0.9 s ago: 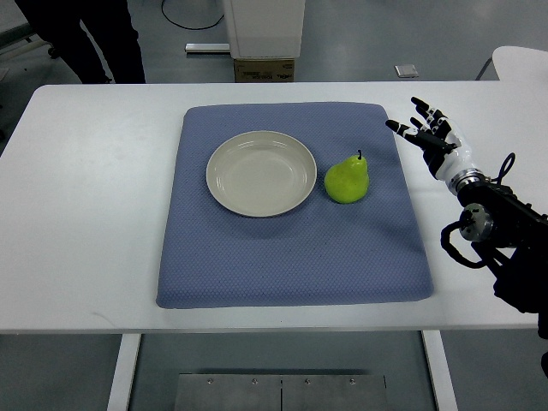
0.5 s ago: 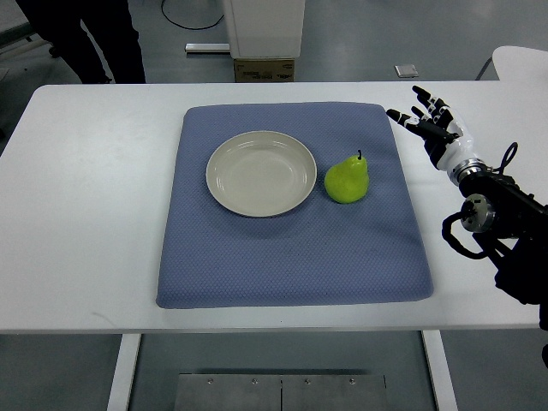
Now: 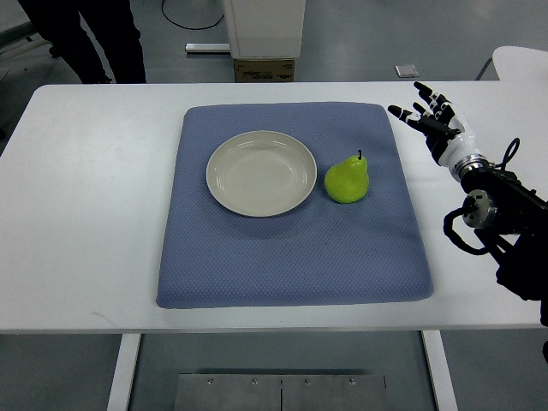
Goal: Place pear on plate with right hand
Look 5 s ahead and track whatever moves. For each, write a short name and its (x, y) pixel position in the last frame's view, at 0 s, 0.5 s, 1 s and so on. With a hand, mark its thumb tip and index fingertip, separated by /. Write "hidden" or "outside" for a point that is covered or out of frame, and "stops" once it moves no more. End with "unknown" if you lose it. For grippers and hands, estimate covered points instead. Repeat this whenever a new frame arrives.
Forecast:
green pear: (347, 180) (347, 180) (347, 180) (347, 180) (347, 180) (347, 180) (347, 180) (347, 180) (347, 180) (346, 178) (337, 168)
black and white robot hand: (389, 108)/(414, 83) (391, 106)/(416, 81) (397, 100)/(424, 74) (390, 98)/(415, 68) (373, 106)/(396, 66) (361, 124)/(381, 76) (349, 152)/(362, 103) (341, 176)/(350, 127) (339, 191)/(345, 142) (337, 193)/(343, 147) (326, 182)/(332, 142)

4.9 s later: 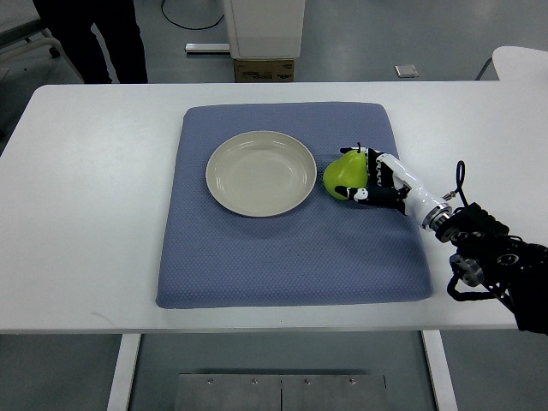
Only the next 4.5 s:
green pear: (346, 176) (305, 141) (272, 115) (278, 142) (283, 164) (286, 163) (291, 162) stops
black and white robot hand: (335, 189)/(341, 150) (294, 157)/(299, 113) (260, 133)/(265, 86) (265, 161)/(267, 115) (270, 183)/(270, 139) (272, 185)/(272, 136) (274, 178)/(276, 122) (288, 157)/(296, 103) (330, 132)/(351, 87) (379, 109)/(407, 83)

